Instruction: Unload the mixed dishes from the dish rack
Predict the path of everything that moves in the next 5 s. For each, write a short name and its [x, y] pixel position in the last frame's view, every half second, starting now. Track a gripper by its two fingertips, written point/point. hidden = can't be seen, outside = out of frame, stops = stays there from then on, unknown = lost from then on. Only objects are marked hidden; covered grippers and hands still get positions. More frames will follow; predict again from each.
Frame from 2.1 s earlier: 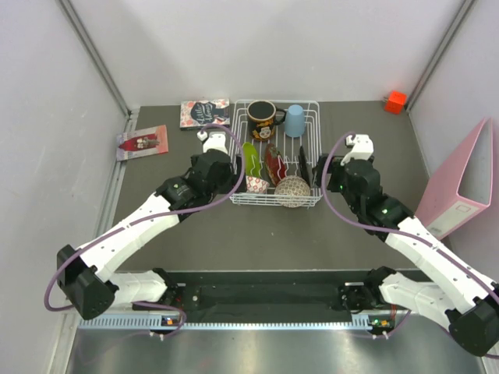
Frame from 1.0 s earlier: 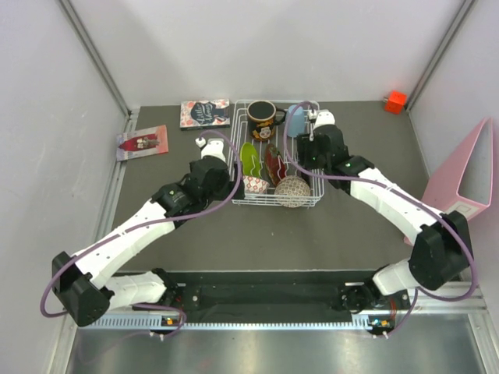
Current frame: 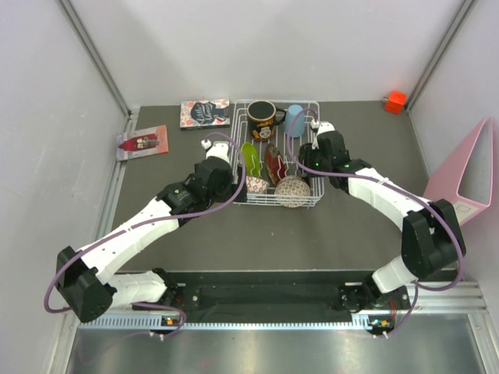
black plate: [304, 165] [304, 165] [304, 164] [313, 150] [306, 154] [290, 182] [266, 215] [256, 229] [257, 226] [259, 223] [260, 223]
robot's left gripper: [218, 188]/[246, 189] [218, 188]/[246, 190] [218, 188]/[246, 190] [219, 189]/[246, 190] [218, 187]/[245, 188] [191, 172]/[220, 168] [221, 175]/[246, 182] [234, 189]/[253, 200] [231, 205]/[248, 214] [241, 212]/[245, 214] [247, 210]/[247, 210]
robot's right gripper: [301, 168]/[308, 167] [303, 166]/[304, 166] [301, 166]/[301, 166] [306, 150]/[306, 150] [304, 144]/[304, 144] [297, 192]/[297, 192] [266, 235]/[267, 235] [258, 249]/[258, 249] [259, 245]/[259, 245] [260, 240]/[260, 240] [260, 242]/[261, 236]

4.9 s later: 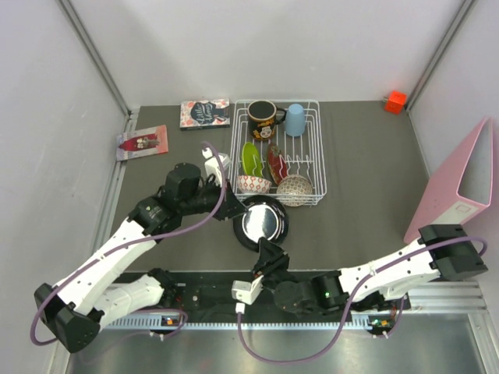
black plate: [260, 223] [247, 209] [212, 162] [203, 151] [198, 156] stops
robot's left gripper: [247, 210]/[247, 210] [240, 203]/[240, 203] [179, 155]/[179, 155] [182, 151]/[182, 151] [185, 158]/[185, 158] [179, 158]/[184, 153] [171, 169]/[185, 151] [187, 165]/[209, 150] [178, 179]/[202, 168] [181, 194]/[205, 183] [183, 197]/[207, 187]
robot's right gripper: [261, 241]/[261, 237] [264, 237]/[276, 215] [314, 189]/[349, 182] [306, 198]/[337, 188] [304, 201]/[334, 190] [294, 207]/[326, 194] [288, 206]/[320, 193] [281, 167]/[314, 160] [254, 145]/[282, 137] [257, 157]/[281, 149] [266, 162]/[277, 158]

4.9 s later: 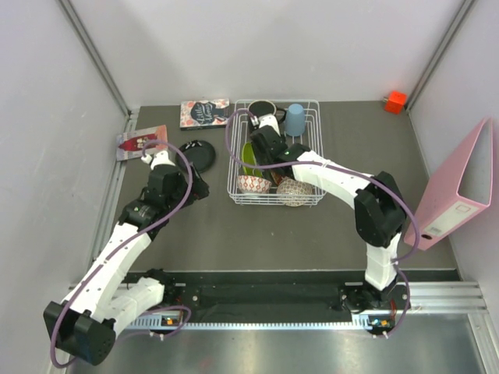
red floral plate: [277, 164] [278, 164] [280, 163] [283, 157] [286, 150] [282, 159] [281, 200] [281, 225] [269, 225] [262, 220] [260, 220]
white wire dish rack: [277, 152] [278, 151] [281, 151] [284, 151] stops
red and white patterned bowl: [254, 185] [256, 185] [259, 185] [264, 185] stops
brown patterned bowl: [295, 190] [297, 189] [301, 189] [306, 188] [309, 187] hidden [310, 187] stops
robot's left gripper: [182, 197]/[207, 186] [184, 199]/[208, 188] [185, 199]/[209, 188] [185, 200]/[209, 190] [186, 200]/[210, 190] [188, 198]/[212, 188] [190, 188]/[214, 179] [224, 194]/[242, 192] [237, 205]/[249, 209] [244, 213]/[249, 215] [246, 211]/[246, 211]
robot's right gripper: [265, 162]/[279, 158] [268, 161]/[268, 161] [271, 160]/[271, 160] [272, 152]/[272, 152] [277, 145]/[277, 145] [272, 163]/[272, 162] [279, 224]/[279, 224] [281, 246]/[281, 246] [269, 245]/[269, 244] [260, 239]/[260, 239] [260, 238]/[260, 238]

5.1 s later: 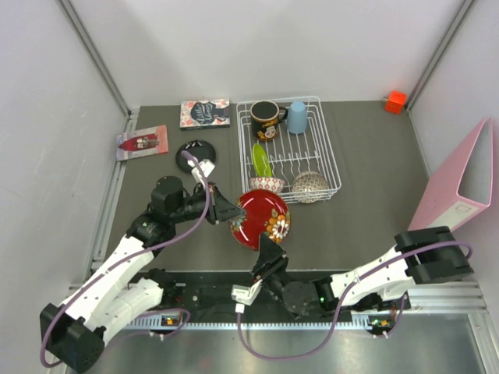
red floral plate: [260, 220] [251, 191] [215, 154] [202, 145] [192, 144] [196, 155] [194, 157] [188, 161] stops
robot's left gripper: [245, 210]/[245, 210] [232, 186]/[232, 186] [181, 159]/[182, 158] [186, 146]/[186, 146] [179, 149]/[180, 149] [184, 159]/[184, 158] [180, 166]/[188, 152] [171, 170]/[182, 154] [174, 170]/[183, 158] [170, 177]/[184, 158] [161, 168]/[176, 149]
robot's right gripper: [260, 240]/[260, 233] [265, 234]/[277, 215] [300, 201]/[336, 185] [300, 209]/[334, 195] [299, 212]/[332, 199] [296, 215]/[329, 201] [293, 217]/[326, 203] [288, 221]/[320, 206] [285, 223]/[318, 207] stops

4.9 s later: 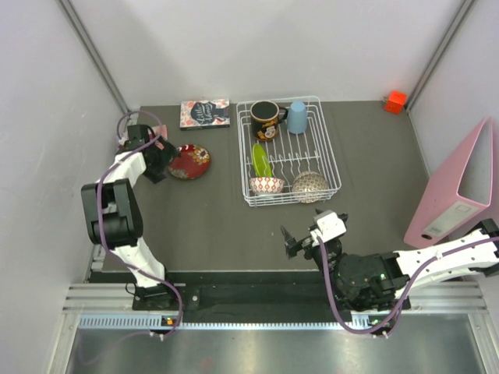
lime green plate: [261, 162] [261, 162] [261, 162] [261, 162] [261, 162] [261, 162] [261, 161] hidden [256, 207] [257, 227] [254, 233]
red and white patterned bowl: [267, 186] [267, 186] [267, 186] [267, 186] [267, 186] [267, 186] [267, 186] [277, 186] stops
brown patterned bowl: [310, 187] [310, 187] [310, 187] [310, 187] [310, 187] [310, 187] [310, 187] hidden [320, 183] stops
robot's left gripper: [166, 176]/[180, 157] [194, 148]/[216, 134] [186, 172]/[209, 159] [188, 187]/[211, 175] [189, 189]/[212, 177] [192, 191]/[214, 180] [193, 191]/[215, 180] [194, 191]/[217, 180] [199, 178]/[221, 166] [214, 181]/[229, 177] [227, 201]/[241, 200]
robot's right gripper: [283, 224]/[315, 209] [284, 167]/[319, 159] [250, 154]/[274, 142] [245, 159]/[263, 147] [248, 158]/[257, 153] [252, 160]/[252, 160] [253, 156]/[254, 156] [267, 132]/[267, 132] [247, 215]/[247, 215] [260, 254]/[260, 254] [256, 255]/[256, 255]

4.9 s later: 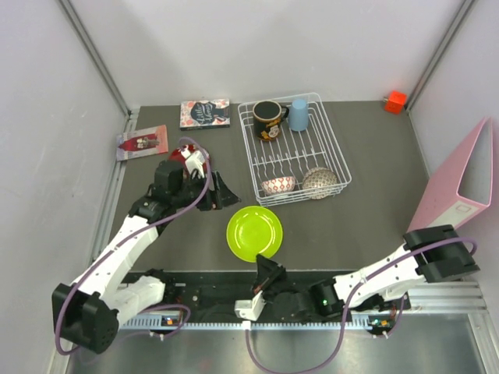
lime green plate: [254, 234] [252, 225] [251, 219] [229, 186] [201, 157] [194, 154] [191, 154] [190, 157] stops
robot's left gripper: [227, 201]/[241, 199] [233, 208]/[243, 208] [238, 211]/[239, 211] [219, 184]/[219, 183] [185, 160]/[185, 160] [177, 151]/[177, 151] [178, 157]/[179, 155] [173, 168]/[183, 156] [161, 169]/[174, 153] [202, 156]/[223, 144] [226, 189]/[249, 185]
robot's right gripper: [257, 256]/[257, 255] [253, 245]/[253, 245] [253, 244]/[253, 241] [247, 231]/[262, 206] [288, 189]/[322, 173] [288, 196]/[322, 180] [284, 199]/[317, 182] [283, 199]/[316, 182] [280, 200]/[313, 183] [286, 170]/[318, 162] [295, 155]/[324, 158]

